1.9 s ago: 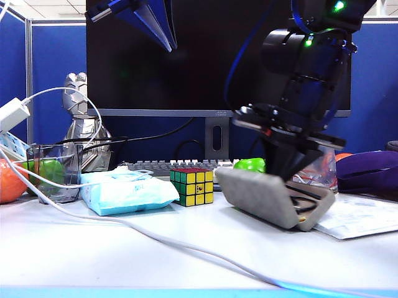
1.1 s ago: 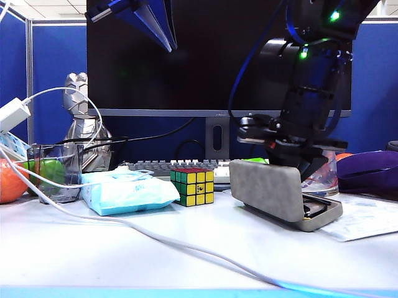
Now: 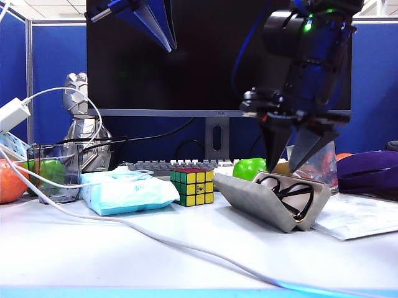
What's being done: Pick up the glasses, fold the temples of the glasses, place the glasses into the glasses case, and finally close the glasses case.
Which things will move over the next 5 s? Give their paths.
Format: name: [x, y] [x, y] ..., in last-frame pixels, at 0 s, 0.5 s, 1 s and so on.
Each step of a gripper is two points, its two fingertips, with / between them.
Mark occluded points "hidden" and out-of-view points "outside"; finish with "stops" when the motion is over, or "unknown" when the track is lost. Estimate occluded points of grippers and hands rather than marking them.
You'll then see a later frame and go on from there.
gray glasses case: [274, 201] [274, 201] [274, 201] [274, 201] [274, 201] [279, 200] [275, 199] [272, 199] [265, 200] [267, 200] [252, 200]
robot's left gripper: [171, 50]/[175, 48] [169, 118]/[170, 118] [214, 194]/[215, 194] [232, 184]/[233, 184] [224, 204]/[224, 204] [247, 201]/[247, 200] [253, 195]/[253, 195] [267, 182]/[268, 182] [249, 137]/[249, 137] [207, 70]/[207, 69] [181, 13]/[181, 13]
robot's right gripper: [270, 171]/[290, 172] [320, 160]/[321, 160] [306, 184]/[306, 185] [299, 191]/[299, 191] [298, 191]/[299, 191] [298, 193]/[299, 193] [287, 189]/[287, 190] [285, 190]/[286, 190] [294, 161]/[295, 161] [277, 164]/[277, 164] [250, 174]/[251, 174]

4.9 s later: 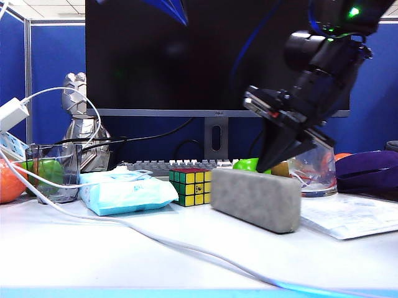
gray glasses case: [256, 200] [238, 202] [230, 208] [219, 222] stops
robot's left gripper: [186, 22]/[186, 22] [178, 6]/[178, 5] [174, 3]/[175, 3] outside outside outside [15, 66]/[15, 65] [36, 129]/[37, 129] outside outside outside
robot's right gripper: [258, 174]/[258, 174] [231, 173]/[232, 174] [231, 174]/[231, 174] [232, 153]/[232, 153] outside [352, 72]/[353, 73] outside outside stops

